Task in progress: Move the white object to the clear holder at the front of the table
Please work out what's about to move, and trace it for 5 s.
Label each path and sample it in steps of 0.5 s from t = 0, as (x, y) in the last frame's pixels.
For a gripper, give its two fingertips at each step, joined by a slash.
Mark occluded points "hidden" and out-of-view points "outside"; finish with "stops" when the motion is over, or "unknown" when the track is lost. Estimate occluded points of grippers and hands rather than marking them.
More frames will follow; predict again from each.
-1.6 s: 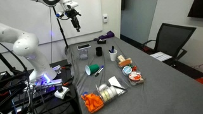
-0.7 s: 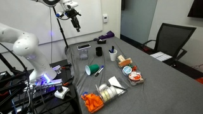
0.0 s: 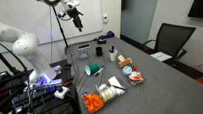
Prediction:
gripper: (81, 31)/(82, 28) (90, 32)/(91, 28) (97, 33)/(99, 29) (98, 33)/(101, 29) (99, 33)/(102, 29) (106, 36)/(110, 32) (111, 44)/(114, 42) (116, 51)/(115, 50) (118, 52)/(116, 51) (119, 56)/(115, 54) (117, 64)/(112, 62)

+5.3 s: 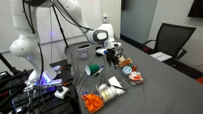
flat white packet: (116, 85) (116, 85) (116, 85) (117, 86) (117, 86) (117, 84) (117, 79) (113, 73) (109, 67) (103, 60) (96, 54)
gripper: (116, 69)/(110, 66) (115, 75)/(110, 72) (116, 78)/(110, 75) (115, 79)/(112, 77) (115, 79)/(114, 78) (116, 77)/(115, 77) (117, 72)/(116, 72) (115, 68)/(115, 68) (111, 62)/(110, 61) (104, 55)/(103, 55) (95, 49)/(95, 49)

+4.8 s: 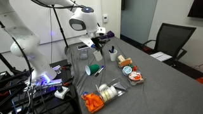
flat white packet: (98, 55) (92, 52) (89, 50) (86, 48) hidden hidden hidden hidden hidden hidden hidden
gripper: (98, 51)/(98, 50) (93, 49)/(93, 48) (93, 49)/(92, 48) (86, 46)/(86, 45) (85, 43)/(85, 43) (86, 45)/(85, 44) (86, 47)/(85, 46) (86, 48)/(86, 48) (86, 49)/(85, 48) (85, 50)/(82, 46) (84, 52)/(79, 46)

